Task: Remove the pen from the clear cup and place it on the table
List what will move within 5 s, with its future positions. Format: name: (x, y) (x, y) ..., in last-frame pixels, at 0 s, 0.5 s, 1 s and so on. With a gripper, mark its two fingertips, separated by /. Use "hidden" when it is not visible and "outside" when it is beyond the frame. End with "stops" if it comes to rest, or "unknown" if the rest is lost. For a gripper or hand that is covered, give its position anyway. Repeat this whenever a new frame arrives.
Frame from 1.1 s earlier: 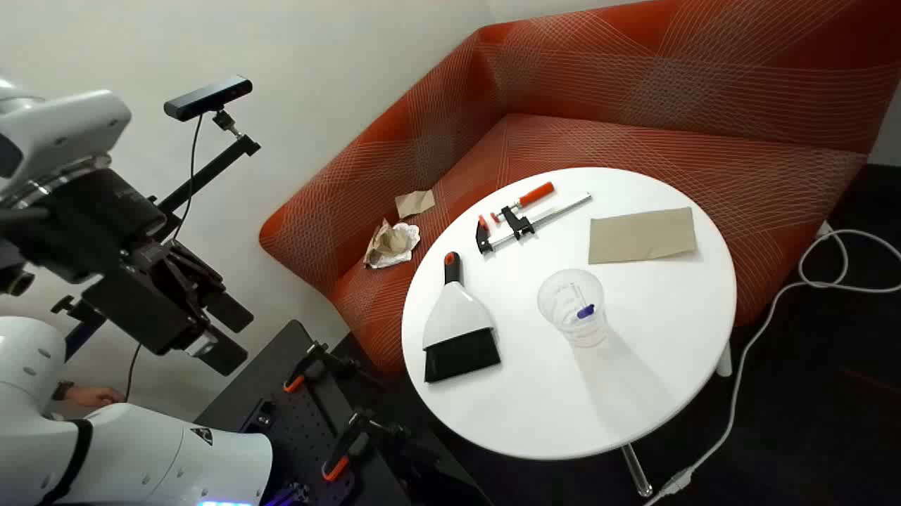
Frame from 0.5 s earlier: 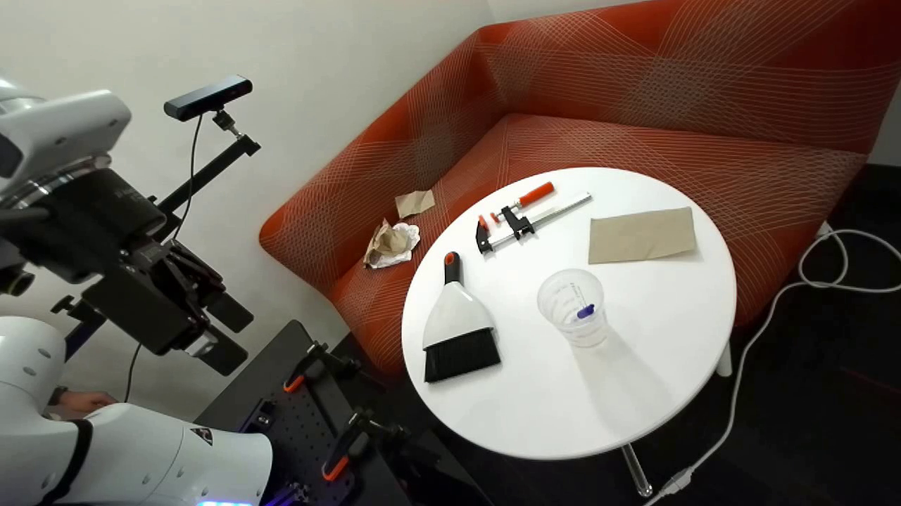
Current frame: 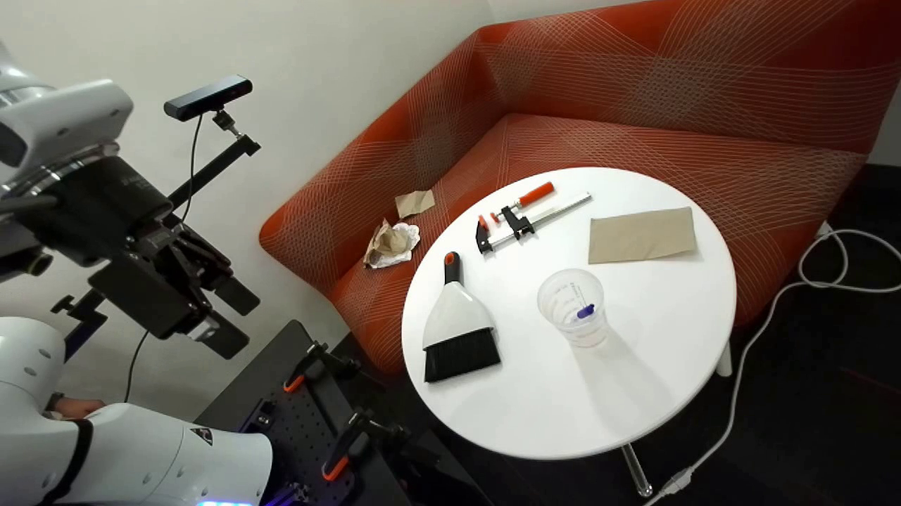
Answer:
gripper: (245, 345)/(254, 309) (291, 290)/(304, 249) (376, 250)/(388, 204) (442, 269)/(467, 216) (460, 280)/(486, 227) (475, 275)/(511, 223) (507, 286)/(544, 236) (535, 292)/(559, 259) (554, 293)/(568, 276) (567, 307)/(583, 288) (582, 318)/(598, 300)

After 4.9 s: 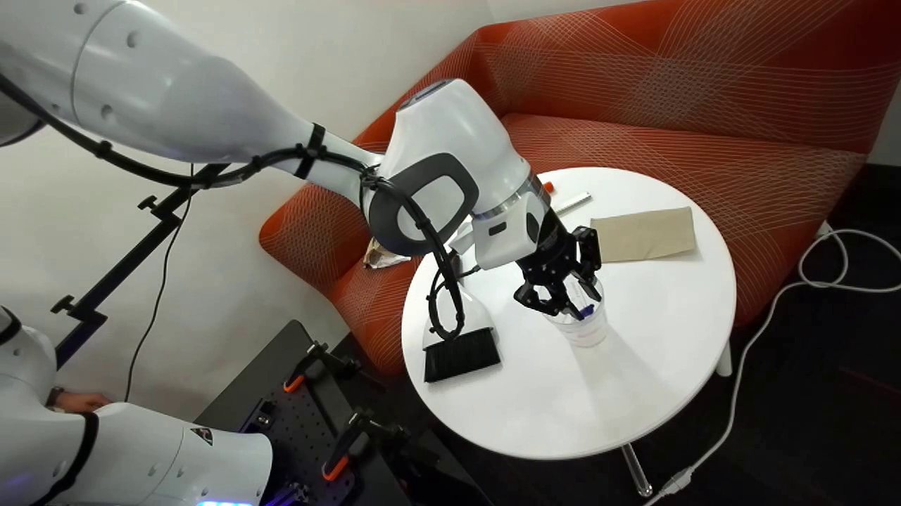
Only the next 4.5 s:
white pen with blue cap: (584, 315) (583, 309) (581, 302) (542, 276) (503, 250) (467, 227) (483, 235) (497, 245) (508, 259) (520, 273)
gripper: (580, 317)/(597, 298) (589, 311)/(596, 303) (584, 303)/(591, 294) (552, 276)/(559, 265) (501, 250)/(506, 238) (467, 227)/(471, 217) (481, 232)/(483, 223) (509, 247)/(511, 239) (521, 260)/(523, 252) (527, 268)/(530, 247)

